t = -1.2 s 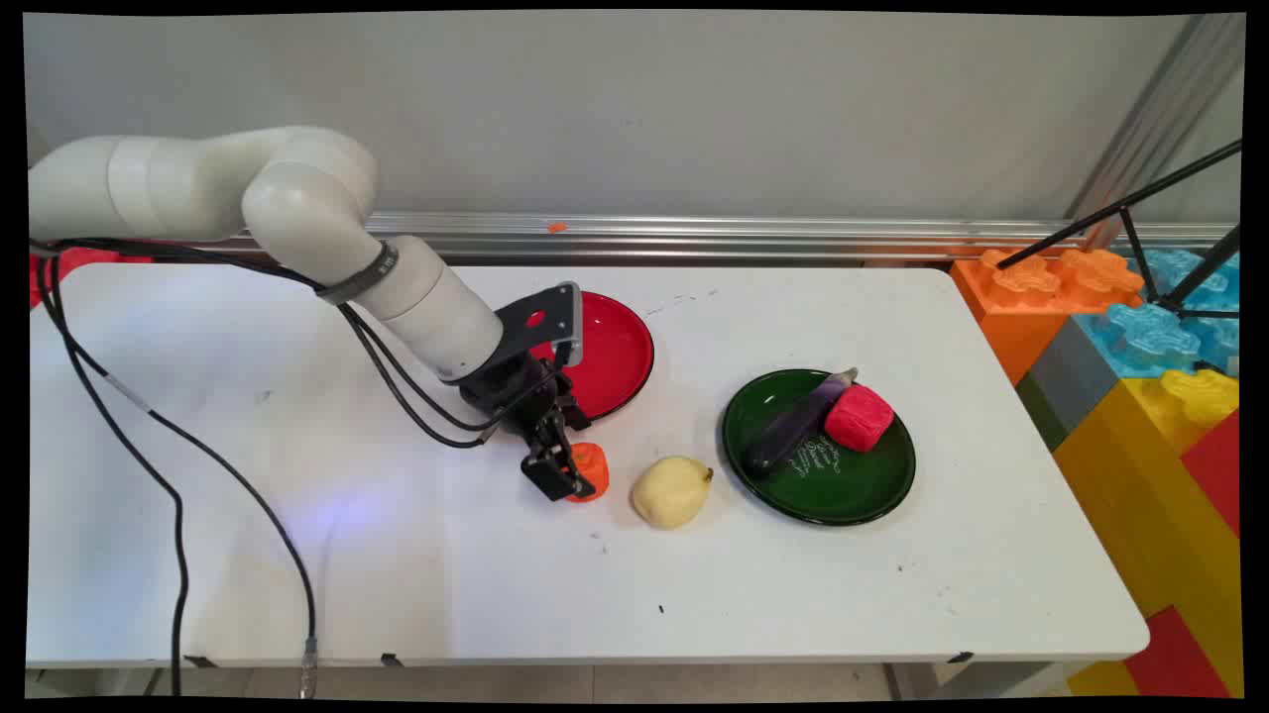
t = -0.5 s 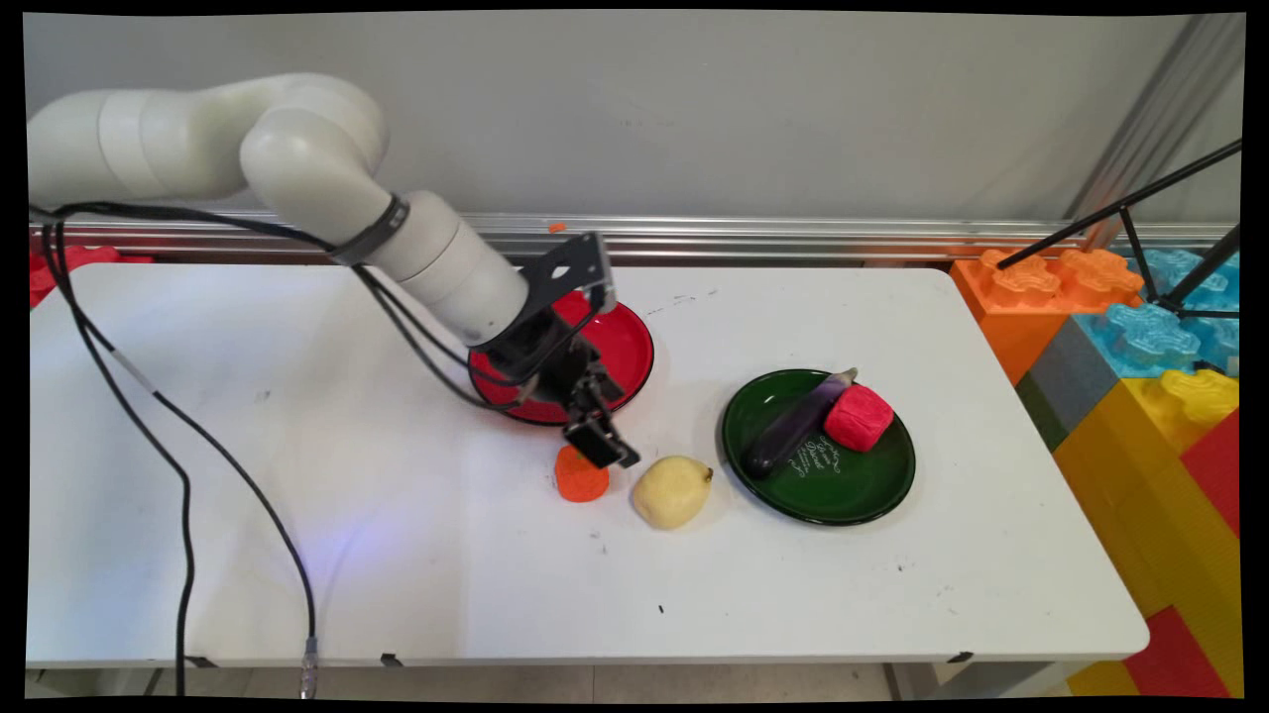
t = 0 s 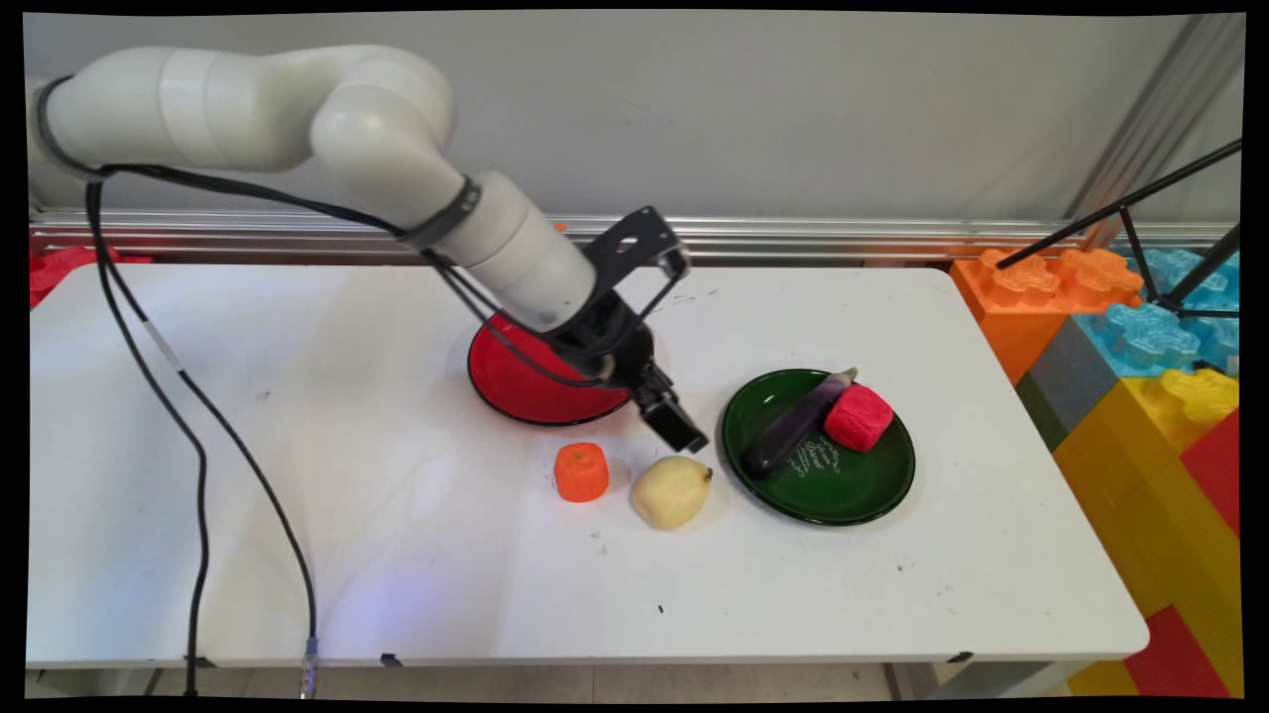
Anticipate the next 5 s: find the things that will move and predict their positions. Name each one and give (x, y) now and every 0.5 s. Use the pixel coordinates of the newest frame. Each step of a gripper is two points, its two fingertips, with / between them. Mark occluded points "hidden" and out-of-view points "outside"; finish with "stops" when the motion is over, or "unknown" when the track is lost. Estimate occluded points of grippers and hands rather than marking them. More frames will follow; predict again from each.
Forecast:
purple eggplant: (797, 424) (797, 424) (797, 424) (798, 424) (801, 426) (803, 427) (802, 417) (795, 390) (787, 364) (734, 389) (665, 432)
red radish chunk: (859, 418) (859, 418) (859, 418) (860, 423) (862, 440) (865, 456) stops
black robot gripper: (698, 446)/(670, 388) (743, 451)/(712, 396) (789, 456)/(753, 403) (817, 457)/(781, 409) (812, 450)/(782, 412) (806, 442)/(783, 414) (797, 426)/(778, 405) (782, 398)/(767, 376) (767, 370)/(755, 348) (705, 398)/(700, 370) (626, 445)/(630, 409)

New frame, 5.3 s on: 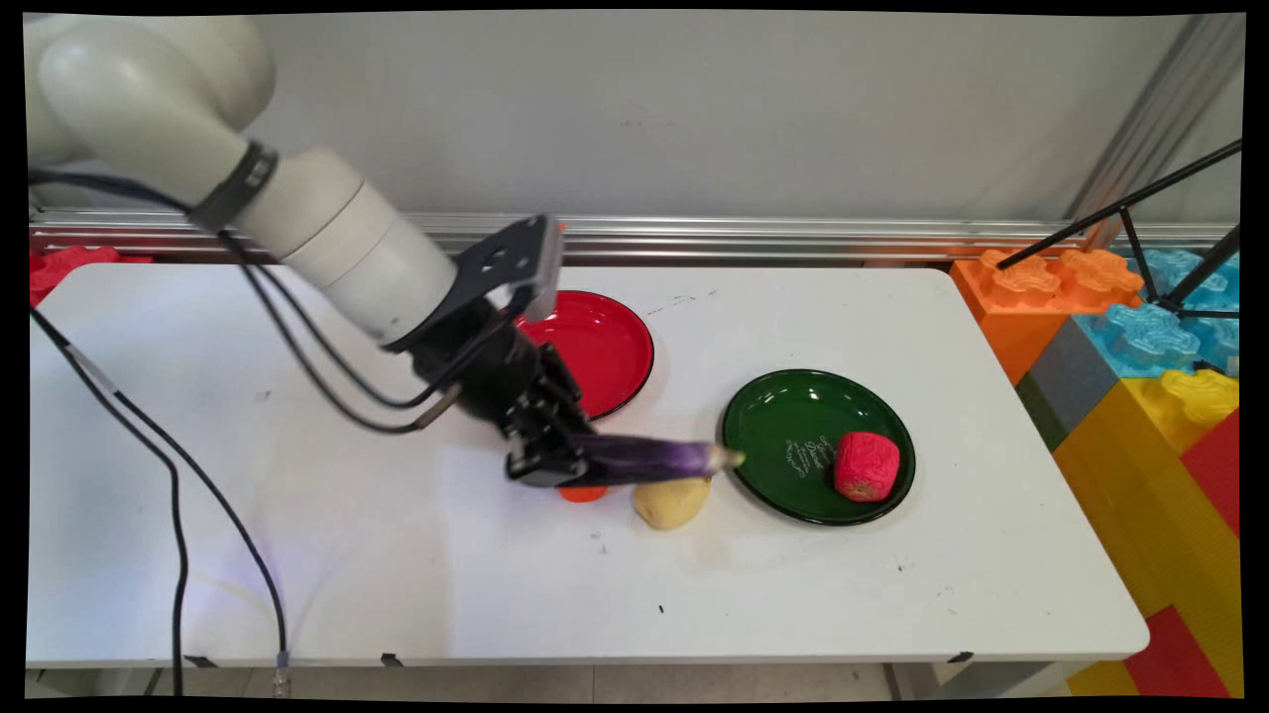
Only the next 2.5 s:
purple eggplant: (619, 461) (562, 503) (533, 518) (525, 519) stops
black robot gripper: (573, 477)/(583, 436) (512, 516)/(528, 474) (483, 529)/(502, 489) (478, 529)/(498, 489) (472, 534)/(501, 491) (462, 543)/(508, 495)

